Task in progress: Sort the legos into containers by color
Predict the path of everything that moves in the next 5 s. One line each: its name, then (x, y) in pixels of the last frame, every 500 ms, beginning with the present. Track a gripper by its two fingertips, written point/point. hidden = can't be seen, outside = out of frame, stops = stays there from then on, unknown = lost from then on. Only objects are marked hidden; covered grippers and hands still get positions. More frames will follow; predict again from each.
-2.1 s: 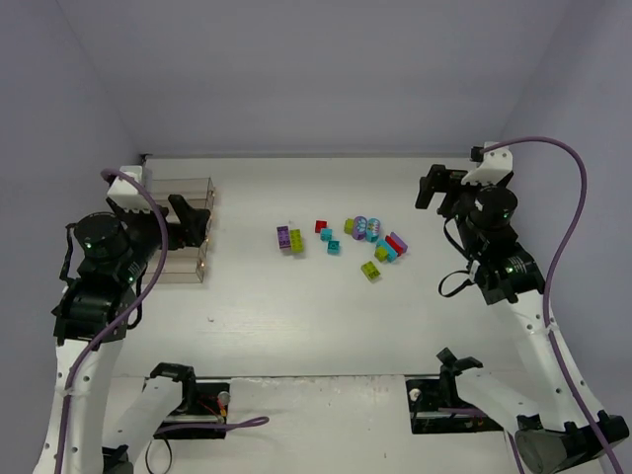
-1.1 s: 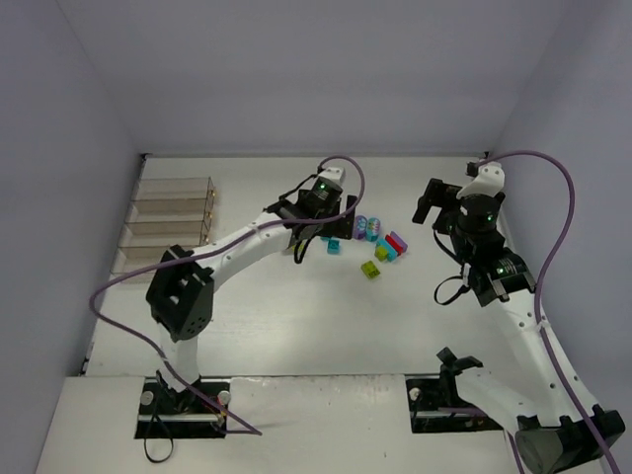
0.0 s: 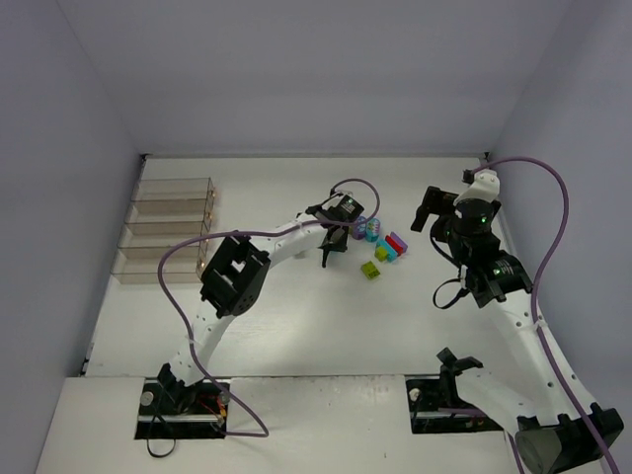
robot's left gripper: (328, 247)/(336, 248) (281, 214)/(291, 213) (188, 199)/(199, 197) (179, 190)/(189, 189) (180, 187)/(199, 185) (229, 180)/(250, 181) (301, 213)/(320, 216) (319, 233)/(338, 235) (321, 234)/(331, 235) (291, 199)/(302, 199) (175, 183)/(185, 181)
robot's right gripper: (418, 210)/(459, 218) (413, 212)/(453, 219) (400, 217)/(438, 222) (398, 217)/(437, 221) (398, 219)/(436, 222) (398, 219)/(436, 223) (399, 224)/(436, 229) (401, 226)/(439, 232) (403, 226)/(441, 233) (404, 228)/(442, 234) (399, 232)/(437, 236)

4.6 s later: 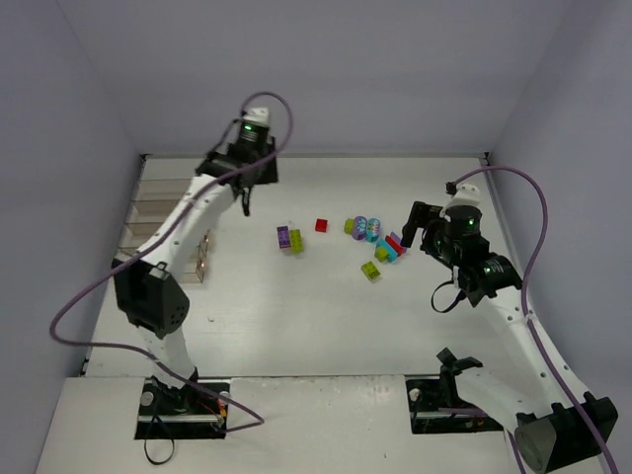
small cyan square brick: hidden (178, 190) (172, 197) (166, 203) (166, 203) (166, 203) (166, 203) hidden hidden (166, 203) (166, 203)
small red square brick: (321, 226) (321, 226) (321, 226) (321, 226) (321, 226) (313, 219) (279, 200) (186, 204) (181, 219) (182, 226) (182, 226)
robot's left gripper: (260, 174)/(271, 174) (175, 189)/(185, 188) (163, 185)/(179, 182) (184, 186)/(212, 183) (306, 207)/(333, 212) (315, 223)/(323, 224) (277, 191)/(287, 191) (181, 205)/(190, 203) (174, 211)/(193, 208) (232, 192)/(256, 195) (341, 244)/(362, 261)
robot's right gripper: (404, 229)/(442, 235) (399, 232)/(437, 236) (399, 233)/(437, 236) (396, 232)/(433, 235) (396, 232)/(433, 235) (398, 232)/(436, 236) (396, 233)/(434, 237) (392, 233)/(428, 235) (391, 237)/(428, 239) (392, 236)/(428, 239) (419, 233)/(456, 246)

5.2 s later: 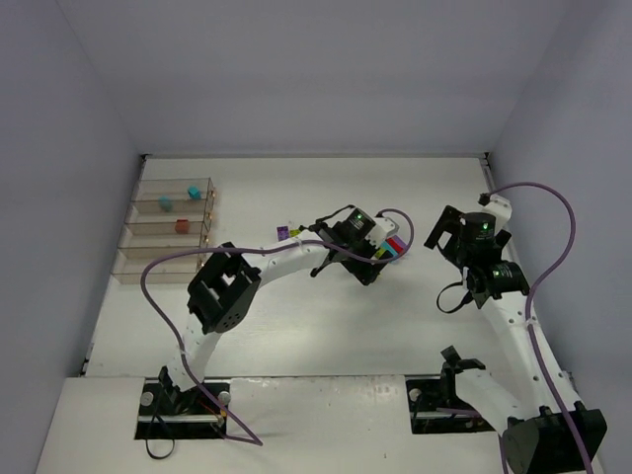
short lime green brick: (370, 271) hidden hidden hidden hidden (178, 250) hidden hidden hidden hidden hidden
robot's left gripper: (353, 258)/(373, 279) (360, 257)/(380, 276) (360, 265)/(370, 275) (263, 204)/(278, 207) (176, 226)/(192, 223) (164, 238)/(193, 232) (196, 213)/(227, 210) (231, 222)/(262, 223) (216, 240)/(248, 235) (206, 246)/(239, 241) (214, 249)/(246, 243)
robot's right gripper: (434, 234)/(470, 251) (435, 237)/(472, 254) (434, 238)/(471, 255) (423, 242)/(459, 257) (418, 240)/(453, 253) (417, 240)/(452, 253) (393, 245)/(427, 253) (350, 240)/(379, 237) (296, 251)/(323, 244) (288, 250)/(310, 245) (297, 249)/(306, 246)

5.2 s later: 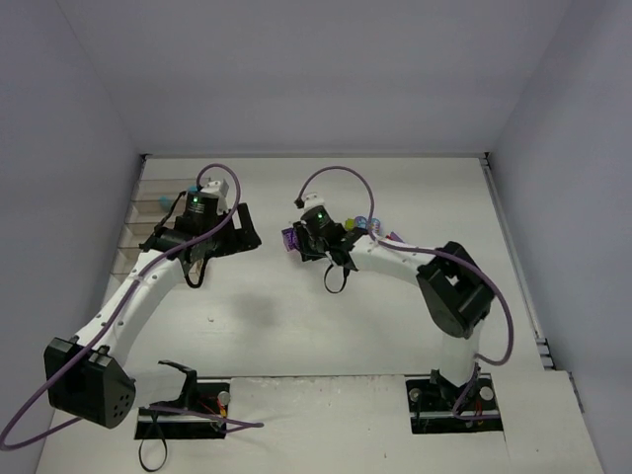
long lime green brick: hidden (307, 218) (309, 220) (308, 220) (314, 216) (319, 229) (317, 257) hidden (323, 271) stops
long purple brick: (290, 239) (293, 219) (297, 221) (296, 222) (285, 228) (269, 233) (266, 231) (270, 232) (275, 226) (280, 220) (283, 220)
long red brick: hidden (296, 224) (298, 226) (297, 227) (287, 229) (271, 230) (266, 228) (271, 229) (277, 225) (283, 220) (287, 221)
robot's left gripper: (229, 247)/(258, 240) (262, 226)/(285, 216) (281, 227)/(302, 218) (288, 225)/(299, 220) (283, 225)/(296, 222) (254, 235)/(269, 233) (254, 231)/(268, 229) (257, 232)/(271, 229) (266, 227)/(278, 222) (272, 223)/(284, 217) (276, 224)/(288, 218)
robot's right gripper: (303, 250)/(312, 246) (308, 234)/(318, 229) (308, 233)/(318, 228) (309, 234)/(318, 229) (309, 235)/(318, 230) (316, 228)/(326, 223) (322, 274)/(331, 270) (317, 278)/(338, 268) (305, 235)/(326, 223) (296, 230)/(315, 218) (287, 231)/(307, 219)

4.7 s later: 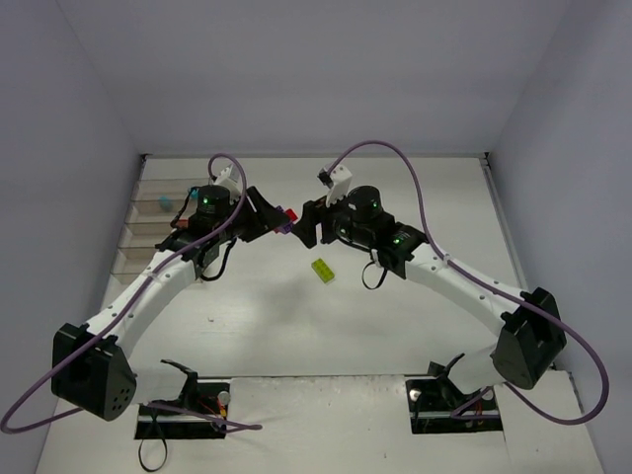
long purple brick: (281, 220) (284, 220) (284, 219) (284, 220) (288, 217) (291, 211) (288, 213) (287, 211) (287, 208) (289, 215) (306, 197)
long red brick: (285, 220) (288, 222) (288, 222) (287, 222) (289, 220) (290, 214) (287, 217) (285, 217) (285, 214) (280, 227) (266, 230)
robot's left gripper: (274, 223)/(286, 217) (278, 224)/(289, 218) (279, 225)/(290, 218) (278, 225)/(290, 218) (258, 220)/(282, 214) (252, 221)/(276, 239) (263, 210)/(285, 232) (273, 209)/(288, 224) (279, 211)/(288, 220) (280, 221)/(289, 229) (260, 232)/(270, 236)
robot's right gripper: (292, 229)/(311, 217) (286, 232)/(304, 221) (285, 231)/(298, 222) (284, 231)/(293, 226) (286, 229)/(295, 224) (297, 218)/(305, 214) (289, 222)/(296, 218) (288, 223)/(295, 220) (288, 219)/(295, 215) (292, 224)/(299, 221) (308, 206)/(315, 202)

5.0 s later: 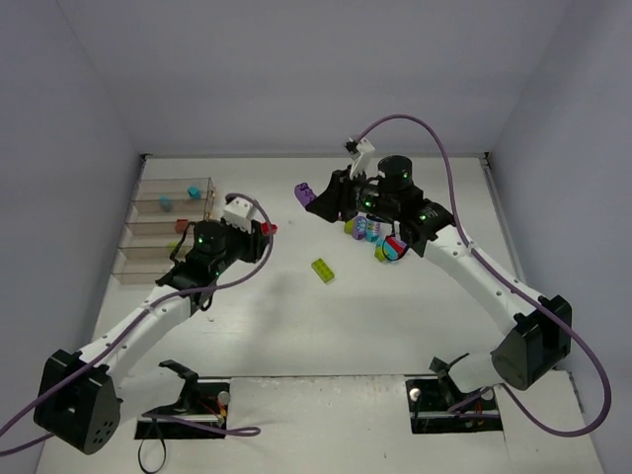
long purple brick: (307, 197) (315, 207) (322, 216) (327, 219) (330, 221) (331, 222) (320, 224) (313, 224) (302, 229) (289, 235) (202, 247)
long red brick: (266, 230) hidden hidden hidden hidden (167, 216) stops
robot's left gripper: (255, 230)/(265, 234) (184, 205)/(196, 202) (166, 218)/(176, 214) (166, 212)/(176, 208) (158, 215)/(169, 211) (151, 215)/(176, 207) (241, 194)/(267, 184) (293, 213)/(313, 204) (303, 215)/(314, 209) (295, 222)/(299, 220) (187, 235)/(190, 231)
robot's right gripper: (308, 206)/(316, 202) (317, 219)/(325, 215) (324, 225)/(332, 221) (329, 228)/(338, 224) (332, 231)/(340, 227) (332, 231)/(340, 228) (324, 232)/(332, 227) (313, 233)/(321, 227) (313, 231)/(321, 225) (307, 233)/(326, 221) (312, 236)/(337, 224)

